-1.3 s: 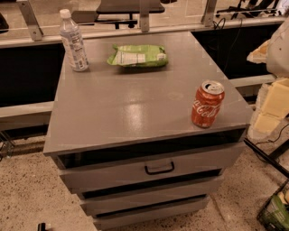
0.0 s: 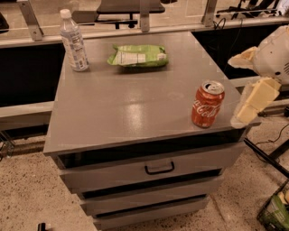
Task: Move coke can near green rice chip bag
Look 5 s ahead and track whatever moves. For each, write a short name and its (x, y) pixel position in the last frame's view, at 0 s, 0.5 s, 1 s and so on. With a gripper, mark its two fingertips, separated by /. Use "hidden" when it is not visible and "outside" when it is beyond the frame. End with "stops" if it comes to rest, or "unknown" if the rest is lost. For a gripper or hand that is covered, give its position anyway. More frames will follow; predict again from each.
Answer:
red Coca-Cola can: (208, 104) (208, 104) (207, 107) (206, 109) (205, 109) (203, 103) (200, 85) (202, 60) (197, 46) (193, 46) (189, 46)
white robot gripper with yellow fingers: (235, 125)/(229, 62) (222, 126)/(217, 67) (212, 119)/(209, 78) (206, 111)/(204, 89) (205, 110)/(203, 88) (203, 104)/(201, 82) (201, 86)/(199, 64) (201, 61)/(201, 42) (196, 47)/(197, 29) (191, 47)/(193, 29) (188, 46)/(190, 30)

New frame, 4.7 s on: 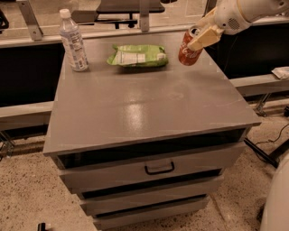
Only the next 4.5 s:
red Coca-Cola can: (191, 46) (189, 46) (184, 47) (183, 51) (182, 53) (181, 54) stops
white robot gripper with yellow fingers: (190, 47)/(191, 29) (187, 46)/(189, 30) (181, 47)/(184, 31) (180, 49)/(183, 34) (178, 51)/(182, 35) (176, 54)/(182, 32) (175, 57)/(181, 29) (180, 57)/(187, 25) (197, 49)/(204, 19) (203, 46)/(213, 14)

